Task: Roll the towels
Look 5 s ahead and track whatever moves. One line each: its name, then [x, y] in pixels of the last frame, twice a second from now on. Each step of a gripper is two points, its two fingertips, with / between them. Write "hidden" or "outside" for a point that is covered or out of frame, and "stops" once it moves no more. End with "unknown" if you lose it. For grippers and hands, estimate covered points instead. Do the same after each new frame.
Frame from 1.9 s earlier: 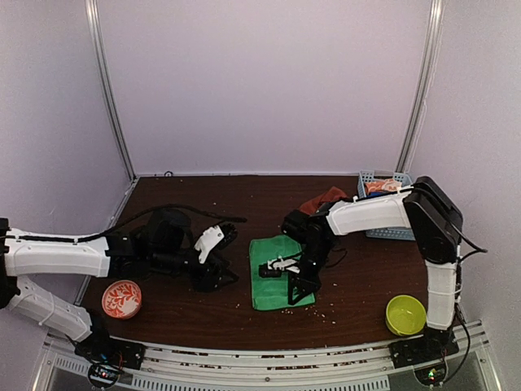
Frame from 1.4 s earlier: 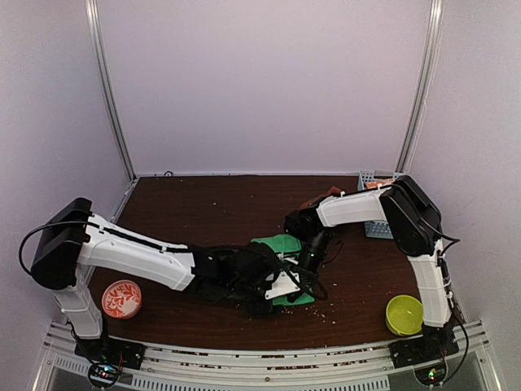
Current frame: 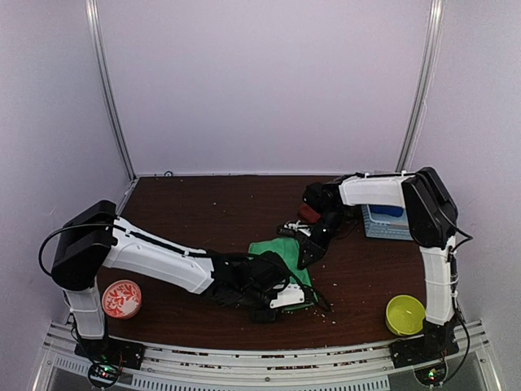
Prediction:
green towel: [281, 274] [283, 278] [279, 276] [279, 276] [279, 276] [279, 276] [277, 280] [274, 287] [274, 288] [274, 288] [278, 287]
robot's left gripper: [281, 307]/[281, 308] [284, 308]/[285, 309] [282, 304]/[282, 304] [284, 304]/[285, 305] [284, 304]/[285, 305] [284, 304]/[285, 305] [278, 300]/[281, 305] [226, 245]/[239, 257] [273, 277]/[280, 304] [272, 308]/[274, 326] [275, 314]/[276, 318]
robot's right gripper: [300, 268]/[301, 266] [293, 265]/[296, 262] [322, 229]/[323, 221] [309, 304]/[306, 291] [297, 309]/[293, 297] [299, 304]/[295, 290] [294, 302]/[292, 298] [291, 316]/[289, 313] [290, 314]/[289, 313] [289, 315]/[289, 313] [291, 311]/[289, 305]

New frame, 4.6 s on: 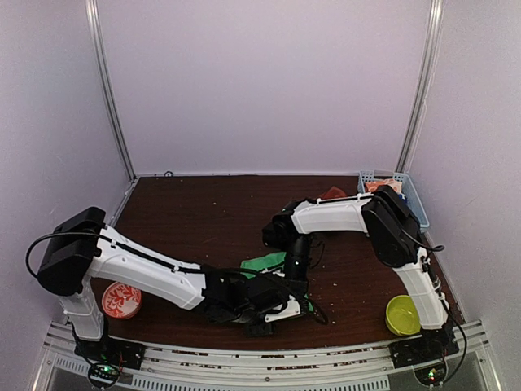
green towel: [274, 288] [279, 287] [279, 284] [281, 285] [281, 287] [280, 290] [279, 293] [277, 296] hidden hidden [282, 297]
robot's left gripper: [273, 310]/[274, 323] [277, 314]/[277, 317] [274, 305]/[275, 306] [277, 305]/[277, 306] [277, 305]/[278, 306] [252, 271]/[260, 280] [246, 237]/[256, 258] [268, 300]/[271, 322] [271, 308]/[272, 316] [275, 314]/[276, 319] [277, 304]/[278, 306]
robot's right gripper: [289, 315]/[289, 313] [293, 292]/[291, 284] [319, 254]/[315, 242] [307, 312]/[302, 294] [294, 312]/[289, 296] [289, 317]/[287, 312] [284, 315]/[284, 313] [284, 315]/[284, 314] [284, 315]/[284, 314] [289, 265]/[288, 256] [339, 208]/[335, 191]

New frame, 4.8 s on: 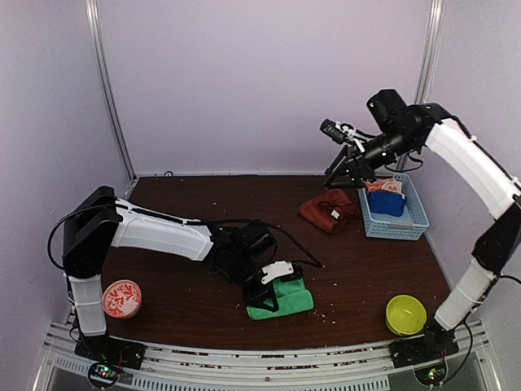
green towel: [281, 298] [284, 296] [285, 295] [284, 295] [283, 293] [283, 291] [283, 291] [289, 291] [308, 287] stops
robot's left gripper: [275, 306]/[276, 309] [283, 306]/[283, 307] [282, 306]/[283, 307] [275, 301]/[279, 306] [235, 249]/[244, 264] [278, 287]/[281, 306] [276, 291]/[277, 303] [283, 298]/[283, 302] [302, 294]/[303, 296] stops
robot's right gripper: [326, 187]/[327, 176] [324, 308]/[315, 290] [302, 317]/[297, 294] [294, 305]/[292, 298] [292, 299]/[292, 294] [291, 298]/[291, 295] [292, 299]/[292, 297] [302, 269]/[301, 260] [334, 222]/[327, 198] [332, 315]/[325, 292] [315, 303]/[312, 279]

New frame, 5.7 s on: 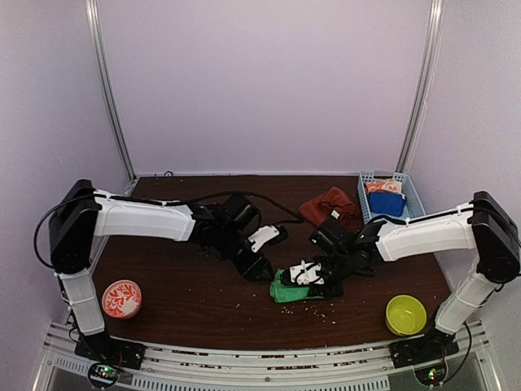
green towel: [302, 286] [302, 283] [302, 283] [303, 283] [305, 282] [309, 279] [312, 277] [313, 277] [313, 278] [313, 279] [311, 282]
robot's left gripper: [265, 269]/[273, 279] [264, 274]/[269, 292] [296, 276]/[296, 296] [294, 271]/[292, 292] [295, 279]/[294, 289] [301, 281]/[301, 289] [305, 279]/[307, 285] [305, 278]/[306, 283] [305, 280]/[307, 284] stops
robot's right gripper: [310, 294]/[309, 286] [308, 289]/[308, 284] [309, 290]/[308, 286] [309, 290]/[308, 286] [310, 290]/[309, 284] [316, 205]/[318, 192] [331, 258]/[326, 241] [334, 305]/[329, 282] [324, 292]/[322, 267] [318, 289]/[315, 265] [313, 288]/[311, 273]

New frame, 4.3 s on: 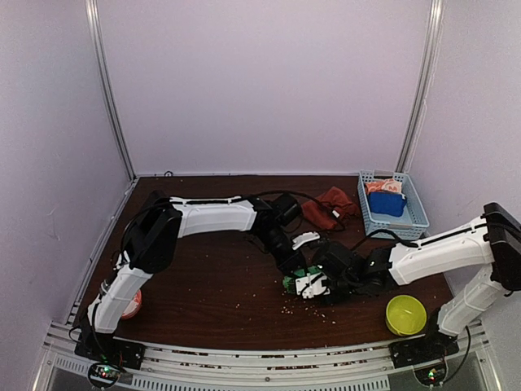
green towel: [313, 279] [312, 281] [310, 282] [306, 283] [312, 275] [336, 244] [376, 191] [390, 187] [390, 193] [391, 194] [391, 197]
robot's left gripper: [305, 282]/[306, 285] [303, 282]/[304, 284] [298, 281]/[301, 286] [277, 269]/[287, 278] [249, 240]/[266, 254] [238, 225]/[256, 242] [238, 218]/[256, 235] stops
robot's right gripper: [321, 292]/[319, 267] [315, 288]/[312, 269] [312, 289]/[309, 275] [310, 292]/[306, 280] [317, 289]/[315, 279] [331, 247]/[332, 237] [374, 196]/[378, 187] [392, 187]/[396, 178] [393, 196]/[395, 187] [394, 197]/[395, 188] [393, 202]/[394, 193]

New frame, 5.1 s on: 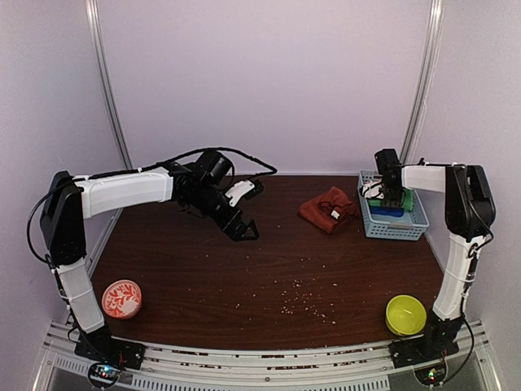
green towel: [391, 198] [380, 199] [380, 204] [380, 208] [381, 209] [382, 209] [382, 207] stops
light blue plastic basket: [392, 207] [385, 207] [385, 207] [385, 206] [385, 206] [385, 206] [385, 204] stops
rolled blue towel: [387, 207] [378, 206] hidden hidden hidden hidden hidden hidden hidden [377, 192] [377, 191]
orange patterned towel: [383, 187] [377, 187] [377, 187] [377, 187] [377, 186] [377, 186] [376, 183] stops
robot's left gripper: [241, 221]/[258, 237] [241, 222]/[258, 238] [242, 224]/[259, 239] [243, 225]/[259, 241] [243, 226]/[259, 242] [244, 227]/[260, 242] stops
robot's right gripper: [392, 202]/[393, 192] [380, 202]/[381, 192] [382, 209]/[384, 200] [380, 211]/[383, 197] [382, 216]/[386, 198] [382, 218]/[389, 193] [382, 221]/[389, 196] [383, 210]/[393, 186] [385, 219]/[394, 195] [383, 211]/[393, 187] [384, 211]/[395, 189]

